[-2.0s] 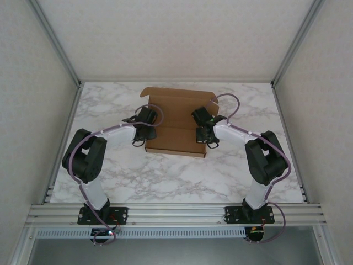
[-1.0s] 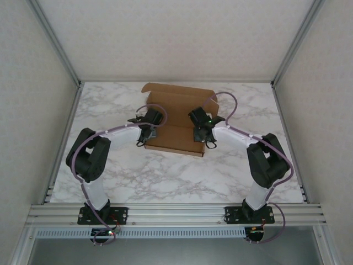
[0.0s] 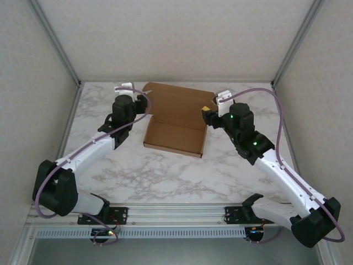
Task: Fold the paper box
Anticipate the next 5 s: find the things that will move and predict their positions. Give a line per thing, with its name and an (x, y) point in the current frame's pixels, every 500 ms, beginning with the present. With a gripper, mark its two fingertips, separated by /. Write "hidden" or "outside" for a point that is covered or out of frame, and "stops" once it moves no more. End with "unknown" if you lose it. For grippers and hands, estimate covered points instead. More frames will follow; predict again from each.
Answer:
brown cardboard box: (178, 119) (178, 119) (178, 119) (178, 119) (177, 121) (176, 120) (171, 116) (169, 117) (171, 119) stops
robot's left gripper: (128, 95)/(141, 93) (128, 91)/(139, 95) (139, 91)/(148, 96) (146, 92)/(150, 95) (149, 102)/(149, 102) (147, 104)/(147, 104) (141, 100)/(142, 100) (140, 103)/(140, 103) (141, 105)/(141, 105) stops
robot's right gripper: (206, 107)/(221, 102) (214, 107)/(227, 100) (211, 109)/(222, 101) (210, 108)/(218, 103) (209, 107)/(210, 106) (207, 104)/(209, 104) (200, 98)/(203, 98) (194, 101)/(199, 100) (194, 106)/(200, 103) (198, 107)/(203, 104) (199, 108)/(205, 105)

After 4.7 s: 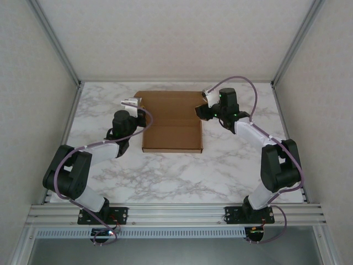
brown cardboard box: (172, 121) (172, 120) (170, 119) (170, 121) (171, 124) (173, 128) (173, 129) (171, 130) (172, 129) (173, 126) (173, 125)
robot's left gripper: (142, 107)/(142, 107) (141, 106)/(141, 106) (141, 105)/(141, 105) (139, 108)/(139, 108) (140, 112)/(141, 112) (142, 119)/(143, 119) (142, 124)/(144, 124) (142, 127)/(143, 127) (142, 128)/(143, 128) (143, 130)/(145, 130) (145, 133)/(152, 134)
robot's right gripper: (197, 108)/(204, 104) (200, 108)/(206, 105) (201, 105)/(201, 105) (198, 106)/(198, 106) (199, 110)/(199, 110) (200, 112)/(200, 112) (201, 116)/(201, 116) (198, 127)/(200, 127) (201, 135)/(210, 134) (210, 118)/(216, 118) (190, 117)/(197, 118)

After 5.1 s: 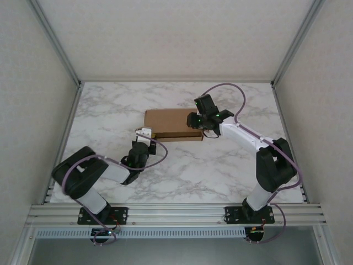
robot's left gripper: (146, 132)/(153, 133) (155, 130)/(160, 132) (137, 100)/(145, 98) (139, 119)/(146, 115) (141, 121)/(147, 118) (144, 121)/(148, 119) (144, 119)/(147, 118) (144, 118)/(145, 118) (143, 118)/(144, 118) (142, 117)/(142, 117) (141, 116)/(141, 116)
robot's right gripper: (190, 121)/(197, 122) (191, 121)/(198, 122) (191, 126)/(197, 126) (197, 118)/(206, 119) (199, 121)/(207, 124) (198, 122)/(202, 124) (200, 118)/(209, 122) (197, 121)/(205, 127) (194, 120)/(201, 126) (190, 119)/(195, 126) (191, 118)/(196, 125)

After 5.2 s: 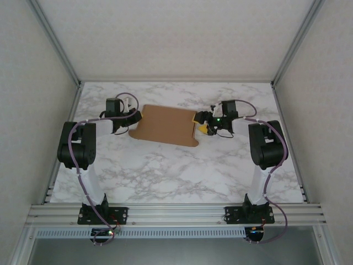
brown cardboard box: (166, 125) (166, 125) (165, 124) (165, 123) (167, 123) (178, 120) (179, 122) stops
robot's left gripper: (141, 116)/(141, 116) (141, 116)/(141, 116) (141, 116)/(141, 116) (140, 116)/(140, 116) (138, 119)/(142, 117) (150, 108)/(160, 113) (158, 118)/(167, 129) (166, 126)/(171, 135) (169, 130)/(174, 138) (172, 128)/(177, 136) (171, 126)/(177, 134)
robot's right gripper: (193, 120)/(198, 128) (191, 122)/(198, 129) (187, 122)/(195, 129) (184, 117)/(189, 127) (185, 117)/(188, 124) (195, 117)/(198, 124) (197, 119)/(199, 127) (197, 119)/(199, 127) (198, 119)/(199, 127) stops

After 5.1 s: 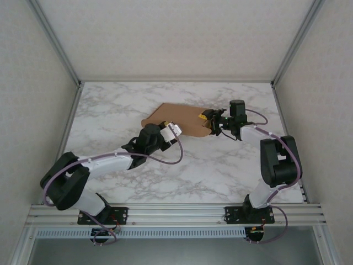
brown cardboard box: (180, 120) (180, 122) (179, 116) (177, 111) (177, 110) (177, 113) (179, 116) (184, 117) (180, 119) (176, 121) (175, 119)
robot's left gripper: (170, 125)/(176, 134) (166, 119)/(173, 131) (168, 118)/(175, 130) (163, 112)/(170, 120) (163, 111)/(169, 121) (165, 114)/(168, 121) (167, 114)/(169, 120) (170, 108)/(171, 113) (175, 130)/(175, 135) (176, 132)/(177, 137) (173, 129)/(177, 142)
robot's right gripper: (199, 117)/(201, 125) (198, 119)/(200, 128) (198, 115)/(199, 123) (197, 109)/(198, 118) (196, 109)/(196, 119) (195, 110)/(196, 121) (195, 108)/(197, 121) (199, 109)/(202, 124) (199, 116)/(201, 128) (197, 117)/(200, 130) (196, 120)/(198, 129)

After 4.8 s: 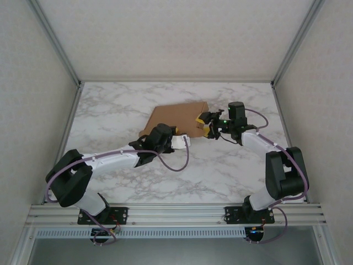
brown cardboard box: (176, 121) (173, 115) (174, 114) (175, 113) (179, 123) (180, 124) (181, 126) (180, 126) (180, 127) (179, 125) (179, 124)
robot's left gripper: (177, 130)/(178, 139) (167, 125)/(172, 140) (163, 113)/(168, 121) (164, 113)/(167, 119) (168, 115)/(170, 121) (174, 138)/(176, 147) (178, 127)/(183, 137) (156, 87)/(163, 88) (161, 105)/(167, 105) (161, 106)/(165, 106) (158, 105)/(160, 105)
robot's right gripper: (196, 120)/(199, 129) (196, 116)/(197, 125) (195, 109)/(195, 119) (195, 108)/(195, 122) (202, 110)/(204, 124) (206, 124)/(212, 132) (207, 135)/(213, 139) (206, 136)/(213, 140) (206, 133)/(213, 138) (207, 129)/(215, 138) (203, 124)/(211, 136)

